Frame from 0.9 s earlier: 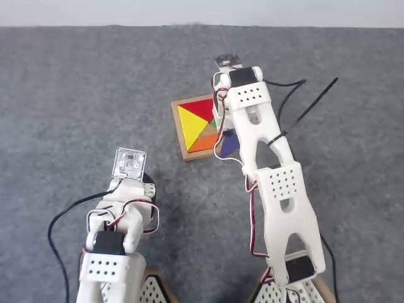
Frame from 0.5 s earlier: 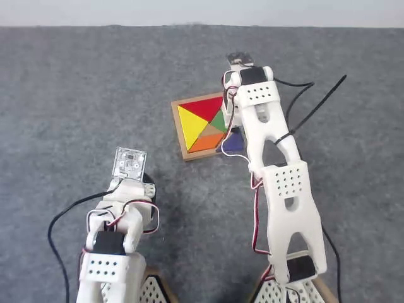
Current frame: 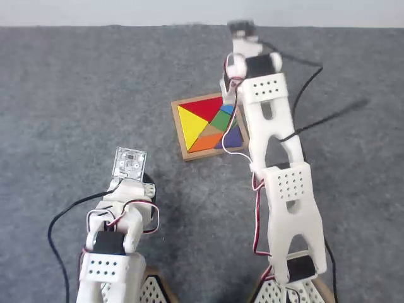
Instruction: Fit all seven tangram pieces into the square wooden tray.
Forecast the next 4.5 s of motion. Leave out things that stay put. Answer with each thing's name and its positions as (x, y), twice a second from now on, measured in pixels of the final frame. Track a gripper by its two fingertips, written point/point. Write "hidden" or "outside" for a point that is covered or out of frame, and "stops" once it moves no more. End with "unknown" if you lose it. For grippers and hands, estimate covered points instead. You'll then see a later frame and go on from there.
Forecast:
purple triangle piece: (231, 140) (231, 140) (231, 140) (231, 135) (231, 132) stops
right gripper: (241, 104)/(247, 103) (241, 99)/(247, 98) (242, 131)/(247, 129) (237, 138)/(243, 136) (239, 133)/(245, 131) (245, 132)/(251, 131) (250, 145)/(256, 143) (270, 180)/(276, 178) (286, 197)/(291, 195) (288, 201)/(294, 200)

